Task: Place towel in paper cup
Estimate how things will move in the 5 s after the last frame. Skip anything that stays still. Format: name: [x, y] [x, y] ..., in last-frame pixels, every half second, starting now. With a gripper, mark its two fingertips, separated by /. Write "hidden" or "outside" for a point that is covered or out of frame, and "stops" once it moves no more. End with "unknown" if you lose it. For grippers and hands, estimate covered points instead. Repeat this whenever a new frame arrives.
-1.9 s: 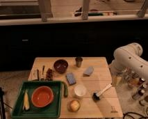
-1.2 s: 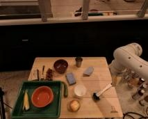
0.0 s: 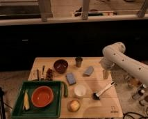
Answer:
robot's right gripper: [104, 79]/[100, 65] [101, 77]/[96, 63] [99, 75]/[94, 62] [97, 75]/[93, 62] [96, 75]/[92, 62] [96, 75]/[92, 63] [95, 75]/[91, 63] [95, 76]/[91, 64] [95, 76]/[91, 65] [95, 76]/[92, 65] [95, 77]/[90, 65]

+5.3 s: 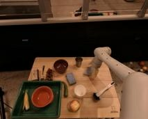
small gray towel: [89, 71] [88, 72] [89, 72] [90, 71] [91, 70] [91, 69] [92, 69] [91, 70] [90, 72] [89, 73] [88, 75]
robot's right gripper: [94, 77]/[89, 66] [92, 76]/[88, 69] [91, 73]/[91, 72] [93, 71]/[93, 70] [94, 69]/[94, 68] [95, 68]/[95, 67] [96, 68]/[95, 67] [95, 68]/[95, 68] [94, 69]/[93, 69] [93, 71]/[92, 70] [91, 72]/[90, 72]

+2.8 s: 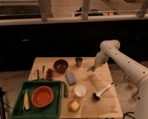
small gray towel: [92, 68] [91, 70] [90, 71] [89, 73] [88, 74] [87, 76] [86, 77] [85, 79] [84, 80] [83, 82] [82, 83]
robot's right gripper: [95, 68]/[95, 67] [95, 68]/[94, 67] [94, 69]/[93, 68] [93, 70]/[92, 69] [92, 72]/[91, 71] [90, 73]/[89, 73] [89, 74]/[88, 73] [87, 76]/[86, 75] [85, 77]/[85, 77] [84, 79]/[84, 79] [84, 81]/[83, 80]

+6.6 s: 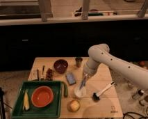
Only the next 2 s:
small gray towel: [83, 83] [83, 85] [83, 86] [82, 88] [81, 90]
robot's right gripper: [85, 81]/[84, 80] [84, 81]/[83, 80] [84, 83]/[83, 82] [83, 85]/[82, 84] [85, 88]/[78, 84]

